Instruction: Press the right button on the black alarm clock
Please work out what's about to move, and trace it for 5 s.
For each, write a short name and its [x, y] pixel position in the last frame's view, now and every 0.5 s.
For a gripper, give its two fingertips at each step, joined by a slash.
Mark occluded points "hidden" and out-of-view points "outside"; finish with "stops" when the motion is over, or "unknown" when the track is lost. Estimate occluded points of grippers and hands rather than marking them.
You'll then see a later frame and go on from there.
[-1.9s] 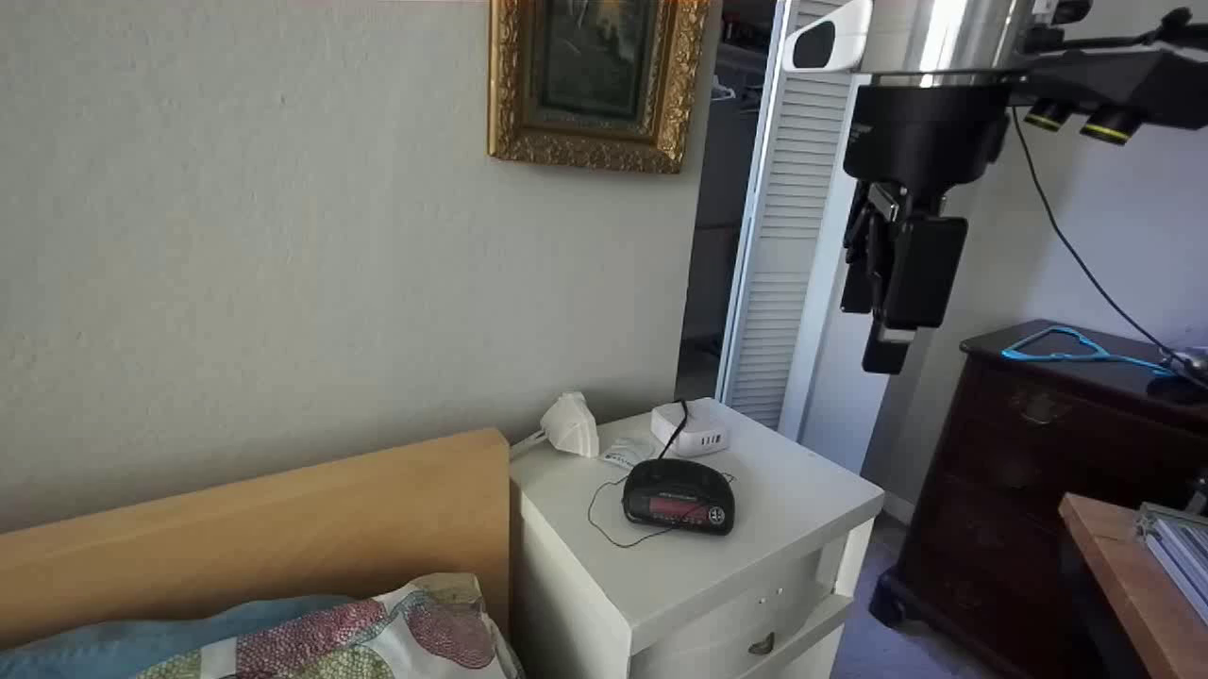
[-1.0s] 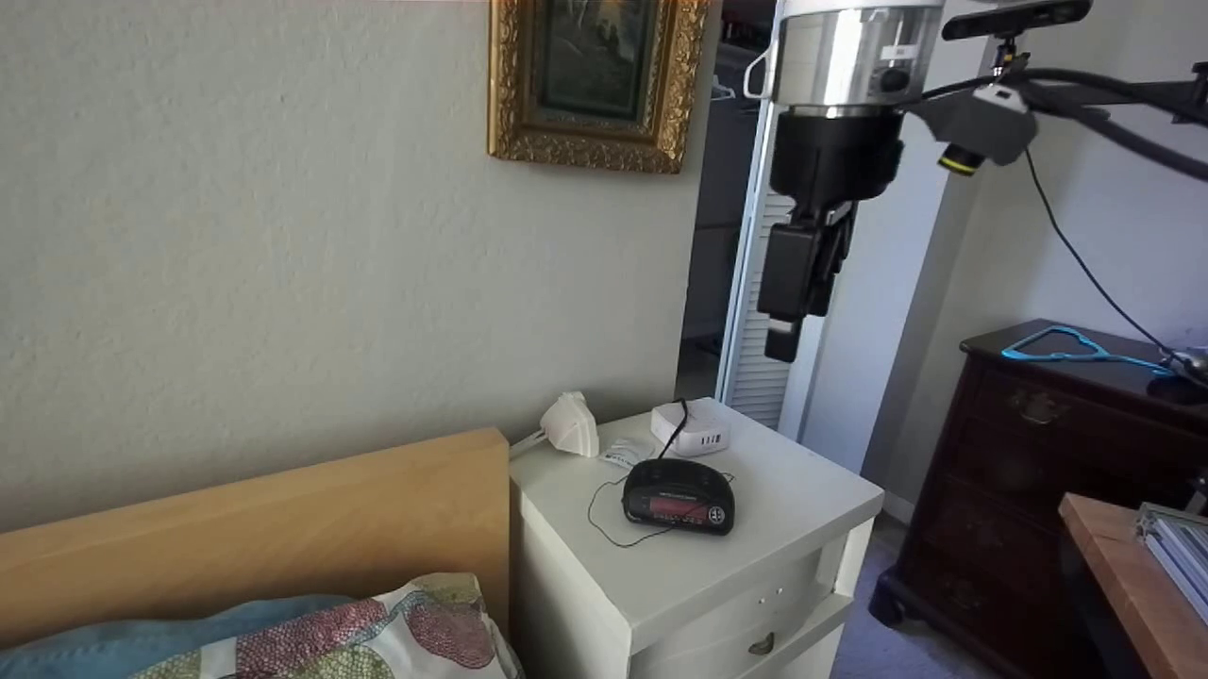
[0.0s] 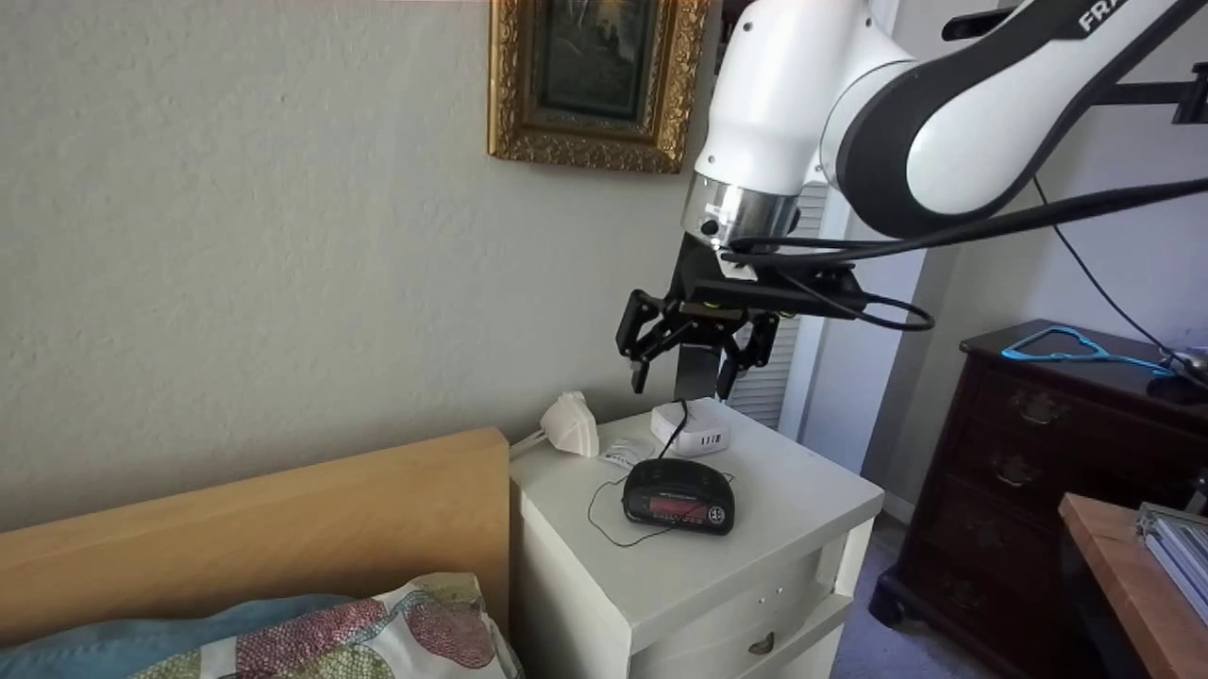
gripper: [716, 394]/[639, 388] [739, 401]/[666, 386] [746, 406]/[672, 391] [734, 418]/[685, 409] [720, 438]/[712, 437] [732, 441]/[730, 441] [734, 451]/[733, 451] [726, 472]/[724, 472] [713, 479]/[711, 479] stops

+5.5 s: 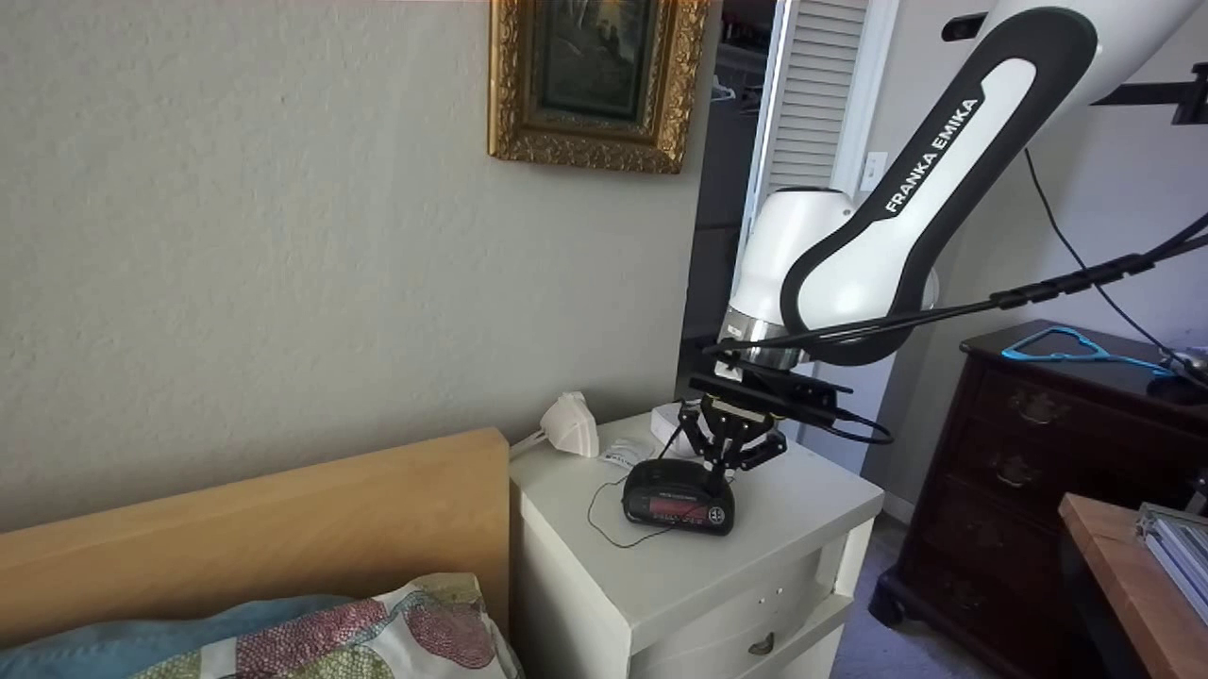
gripper: [712, 488]/[711, 488] [713, 488]/[712, 488] [714, 489]/[712, 489] [714, 484]/[713, 483] [711, 490]/[710, 489] [712, 493]/[711, 493] [711, 490]/[710, 490] [708, 482]/[707, 481] [709, 485]/[708, 484] [722, 445]/[720, 445] [779, 380]/[737, 376]

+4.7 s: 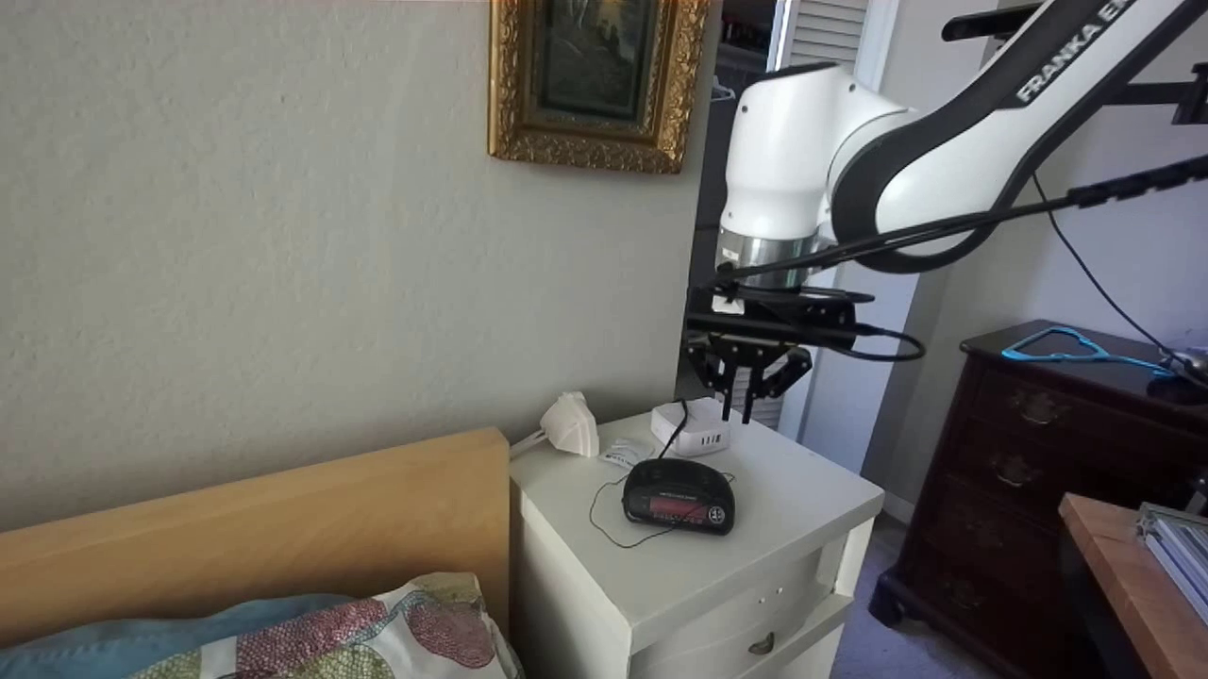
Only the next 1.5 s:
gripper: [742, 418]/[726, 415] [818, 342]/[751, 340] [831, 281]/[756, 291] [815, 277]/[758, 295]

